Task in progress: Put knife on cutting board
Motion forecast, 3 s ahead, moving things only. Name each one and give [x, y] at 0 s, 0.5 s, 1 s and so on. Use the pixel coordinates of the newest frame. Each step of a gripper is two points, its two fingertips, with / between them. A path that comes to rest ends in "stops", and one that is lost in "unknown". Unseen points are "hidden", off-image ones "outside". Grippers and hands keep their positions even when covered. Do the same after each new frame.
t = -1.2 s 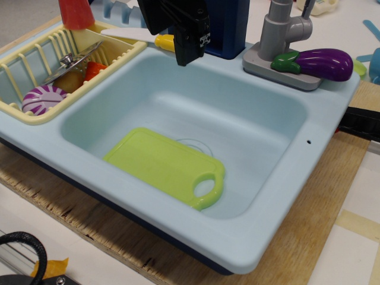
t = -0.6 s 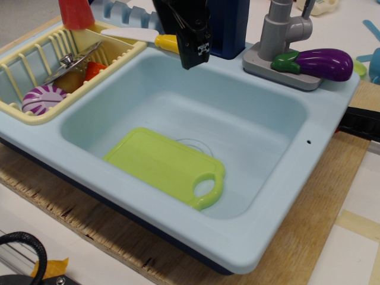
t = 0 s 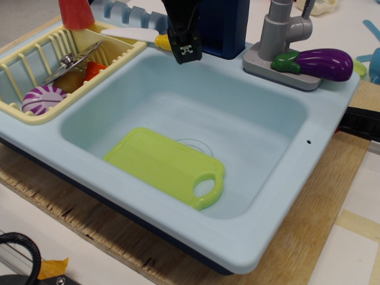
toy knife with yellow handle: [152, 40] [152, 40] [152, 40] [154, 49] [157, 64] [161, 78] [163, 87]
black robot gripper: [189, 61]/[180, 31] [187, 57]/[184, 28] [193, 67]/[189, 37] [202, 78]/[196, 49] [213, 91]/[206, 64] [225, 103]/[216, 79] [232, 110]/[221, 88]

